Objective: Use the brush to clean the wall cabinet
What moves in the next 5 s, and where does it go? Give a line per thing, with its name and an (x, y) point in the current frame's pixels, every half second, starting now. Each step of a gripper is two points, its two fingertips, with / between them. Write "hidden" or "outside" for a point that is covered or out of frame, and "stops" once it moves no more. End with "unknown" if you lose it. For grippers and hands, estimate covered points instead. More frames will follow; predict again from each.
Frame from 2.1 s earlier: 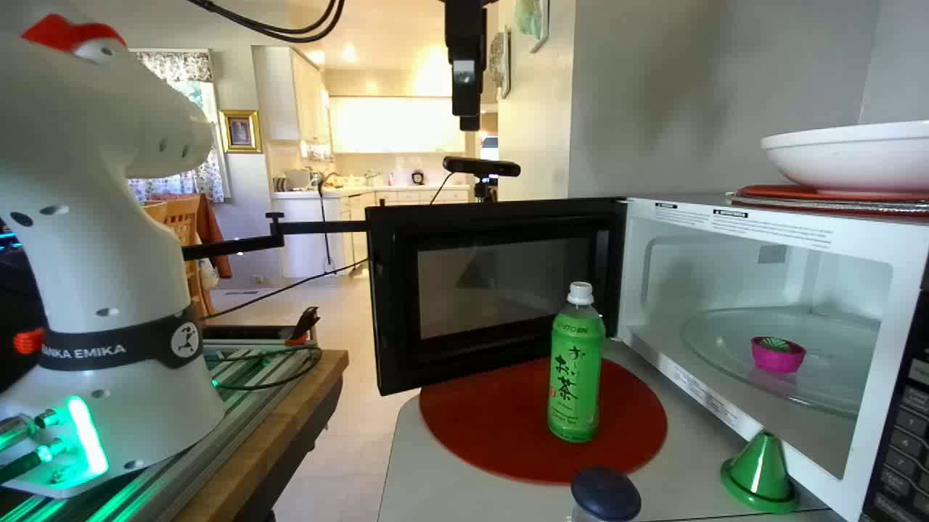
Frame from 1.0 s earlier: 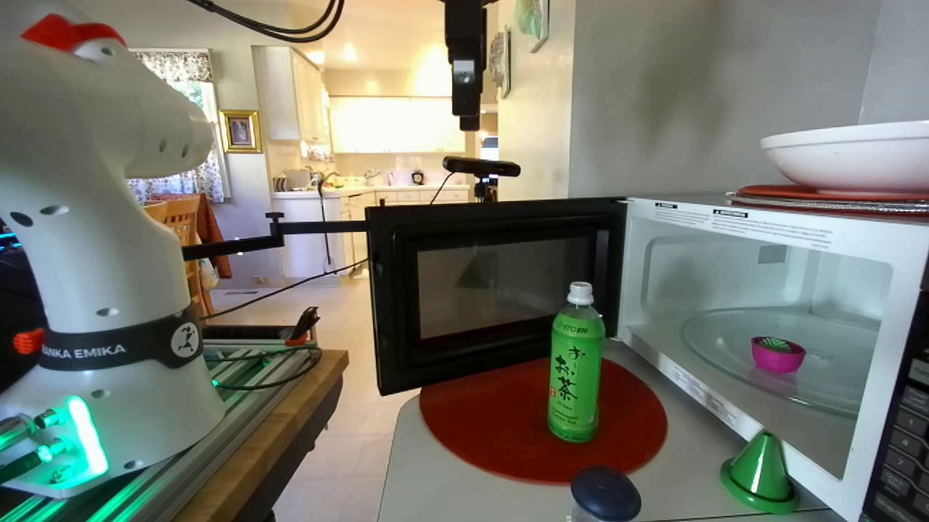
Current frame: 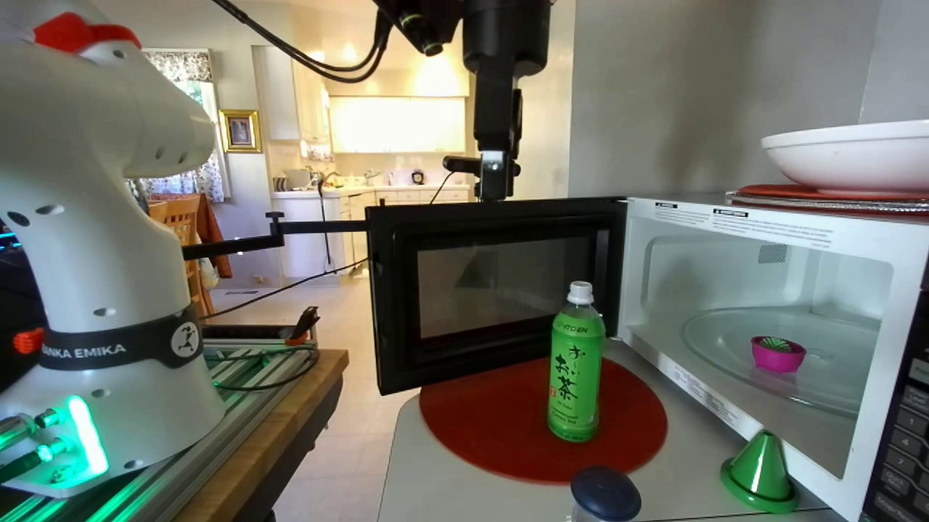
gripper: (494, 197)/(502, 196) (506, 284)/(529, 264) (513, 418)/(551, 367) (531, 470)/(569, 408) (538, 468)/(572, 407) (547, 482)/(575, 420) (624, 488)/(641, 416) (594, 519)/(617, 447) outside/(608, 473) outside/(619, 470) outside/(612, 477)

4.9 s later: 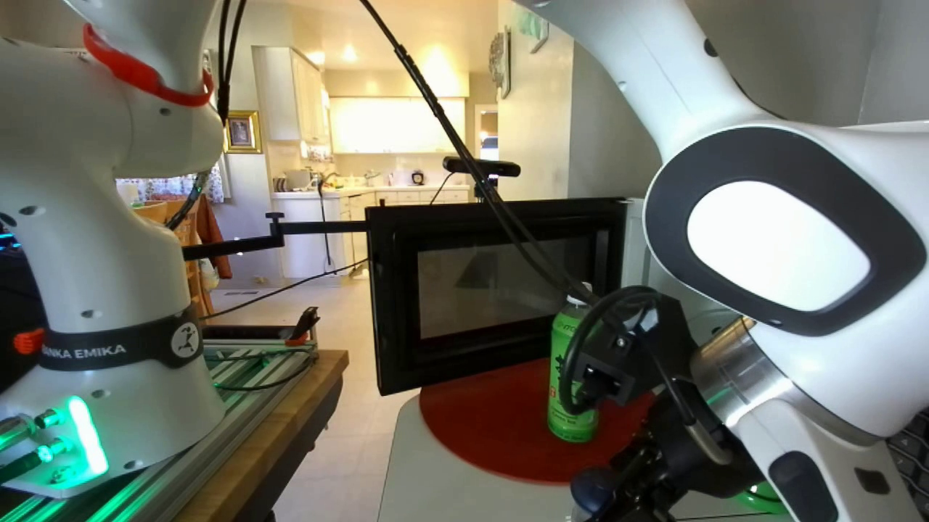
dish brush with blue cap: (602, 518) (606, 514) (609, 509) (619, 440) (629, 319) (638, 184) (664, 73) (676, 39) hidden hidden hidden
gripper: outside/(613, 476) outside/(608, 485) outside/(604, 488) (604, 464)/(622, 427) (595, 332)/(613, 306) (621, 191)/(627, 174) (656, 73)/(648, 67) (667, 46)/(656, 42) outside outside outside

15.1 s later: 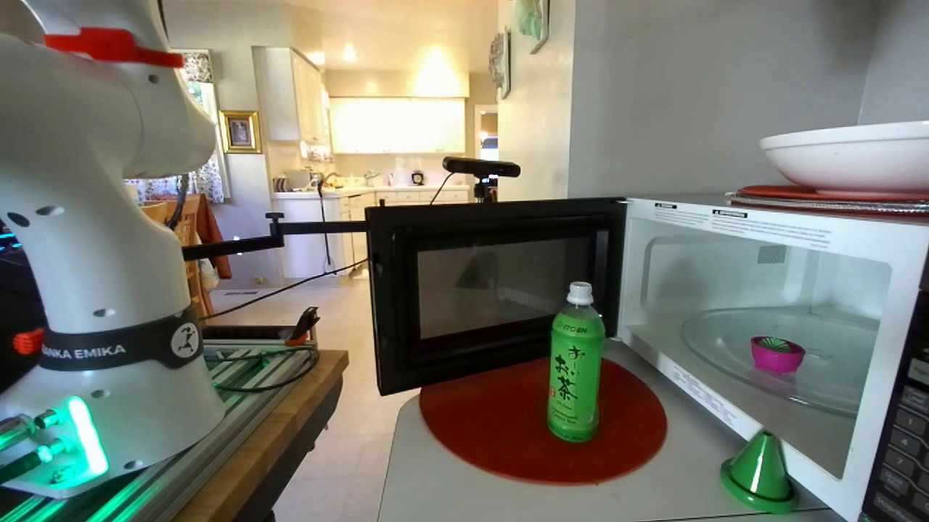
dish brush with blue cap: hidden hidden (645, 143) (635, 220) (625, 298) (623, 355) (623, 404) (619, 442) (612, 473) (610, 499) (606, 513)
gripper: outside (701, 13)/(690, 21) (601, 166)/(608, 154) (581, 228)/(596, 208) (590, 313)/(608, 284) (585, 388)/(608, 351) (584, 441)/(613, 399) (583, 447)/(612, 405) (579, 482)/(608, 440) outside/(612, 480) outside/(610, 492)

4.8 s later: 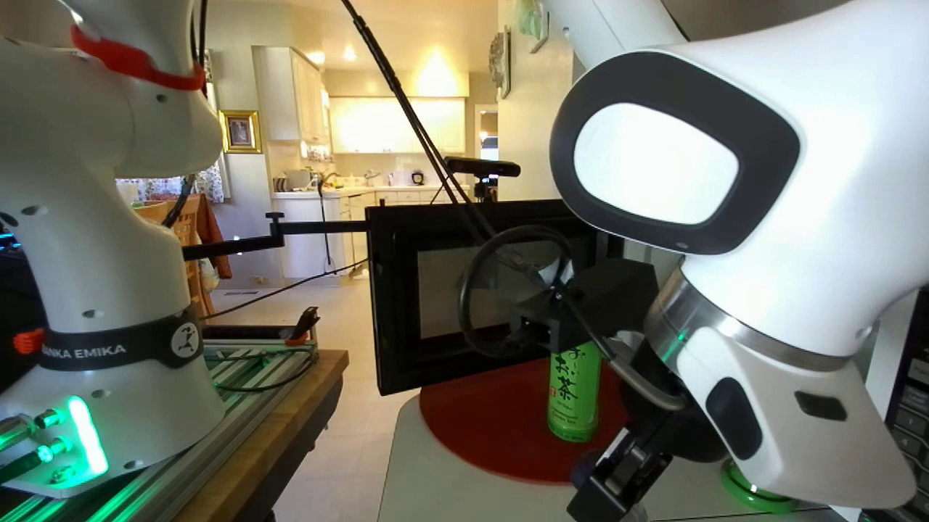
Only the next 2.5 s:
gripper: outside/(613, 486) outside/(607, 504) outside/(616, 486) (582, 462)/(621, 403) (617, 351)/(627, 309) (616, 311)/(619, 275)

